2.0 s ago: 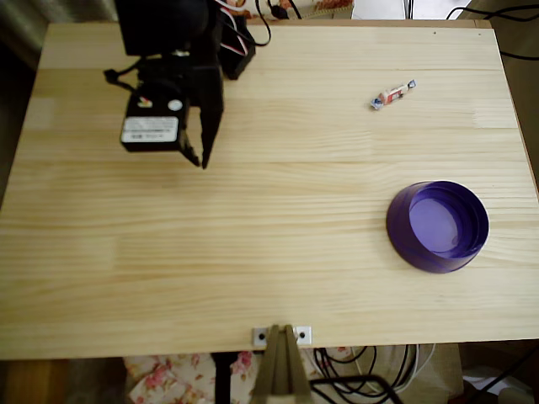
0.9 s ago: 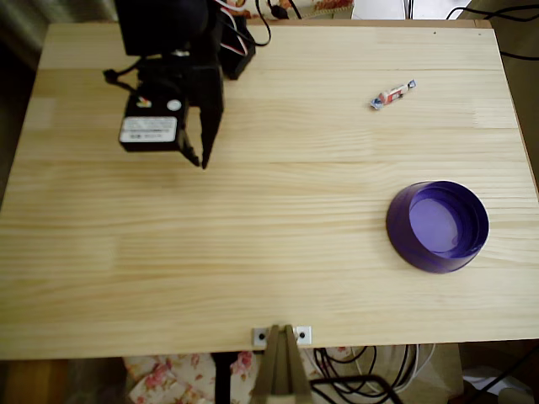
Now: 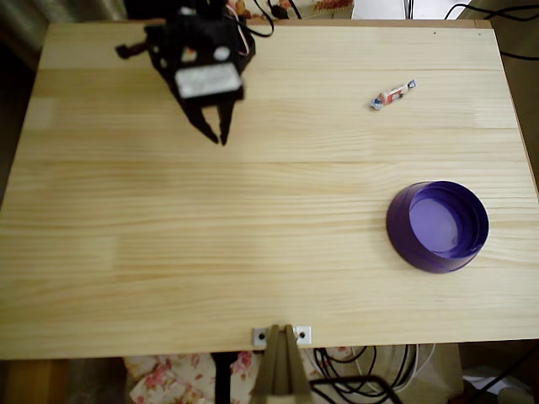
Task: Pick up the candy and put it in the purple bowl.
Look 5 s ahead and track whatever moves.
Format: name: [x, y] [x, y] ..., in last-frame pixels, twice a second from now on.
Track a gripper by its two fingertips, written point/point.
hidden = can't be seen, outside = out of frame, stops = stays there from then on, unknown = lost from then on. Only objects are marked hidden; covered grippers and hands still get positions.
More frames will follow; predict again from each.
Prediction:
wrapped candy: [393, 95] [393, 95] [393, 95] [393, 95] [393, 95] [393, 95] [393, 95] [392, 94] [392, 93] [403, 102] [415, 110]
gripper: [221, 144]/[221, 144] [292, 94]/[292, 94] [374, 76]/[374, 76] [418, 75]/[418, 75] [424, 62]/[424, 62] [402, 80]/[406, 88] [394, 84]/[401, 97] [395, 75]/[404, 86] [388, 88]/[396, 100] [397, 93]/[401, 99] [395, 102]/[398, 108]

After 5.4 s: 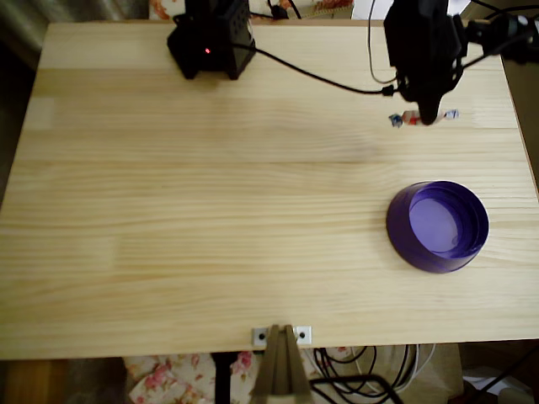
wrapped candy: [424, 117] [447, 157] [455, 192] [454, 209] [449, 212] stops
gripper: [427, 116]/[427, 124] [460, 157]/[456, 166] [460, 195]/[454, 203] [463, 207]/[457, 215] [462, 206]/[452, 220] [469, 208]/[468, 209] [400, 191]/[400, 191] [294, 143]/[294, 143] [197, 144]/[197, 144] [206, 155]/[206, 155] [209, 163]/[209, 163]

